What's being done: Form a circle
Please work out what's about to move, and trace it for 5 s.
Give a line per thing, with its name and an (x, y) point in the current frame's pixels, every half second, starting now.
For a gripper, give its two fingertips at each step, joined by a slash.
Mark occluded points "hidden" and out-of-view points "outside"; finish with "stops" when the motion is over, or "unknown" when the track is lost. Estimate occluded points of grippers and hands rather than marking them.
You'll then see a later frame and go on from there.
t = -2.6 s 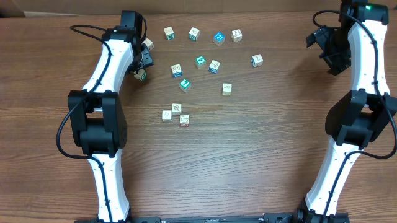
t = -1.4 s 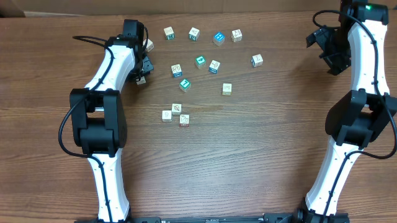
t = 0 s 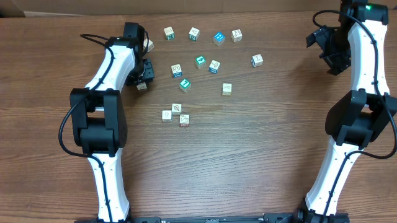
cream wooden block with green side: (141, 85) (143, 86) (145, 87) (146, 88) (146, 88) (146, 88) (147, 89) (139, 86) (134, 88) (146, 112) (159, 134)
robot's left gripper: (135, 79)/(146, 77) (138, 81)/(146, 79) (140, 82)/(147, 81) (142, 83)/(152, 82) (140, 85)/(153, 83) (142, 82)/(151, 81) (143, 84)/(150, 83) (138, 80)/(144, 79) (128, 88)/(134, 87) (139, 109)/(145, 108) (157, 135)/(163, 135)

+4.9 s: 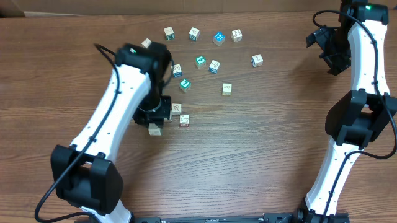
cream wooden block with green side: (155, 129) (166, 141) (170, 139) (170, 136) (170, 136) hidden hidden hidden hidden hidden hidden
robot's left gripper: (153, 128)/(159, 128) (166, 139)/(171, 139) (167, 134)/(172, 134) (167, 132)/(172, 132) (162, 133)/(176, 133) (163, 136)/(174, 136) (166, 133)/(174, 133) (168, 130)/(176, 130) (165, 132)/(177, 132) (161, 134)/(179, 134) (158, 136)/(180, 135)

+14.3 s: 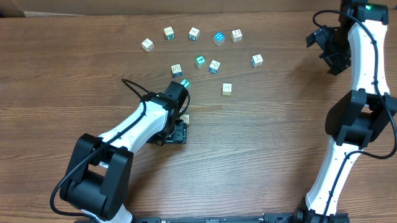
robot's left gripper: (157, 138)/(179, 139) (159, 139)/(176, 139) (164, 135)/(175, 135) (163, 133)/(178, 133) (165, 130)/(178, 130) (167, 129)/(177, 129) (168, 127)/(177, 128) (168, 127)/(177, 128) (168, 126)/(177, 127) (167, 126)/(179, 126) (165, 131)/(177, 131)

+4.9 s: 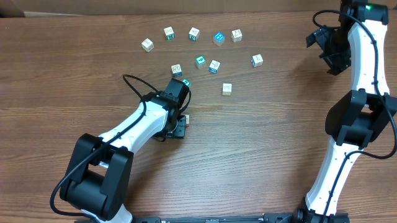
robot's left gripper: (164, 130)/(178, 131) (166, 130)/(177, 131) (169, 128)/(177, 128) (168, 128)/(178, 127) (163, 123)/(183, 122) (177, 104)/(186, 103) (186, 114)/(190, 114) (168, 122)/(170, 122) (163, 127)/(164, 127) stops

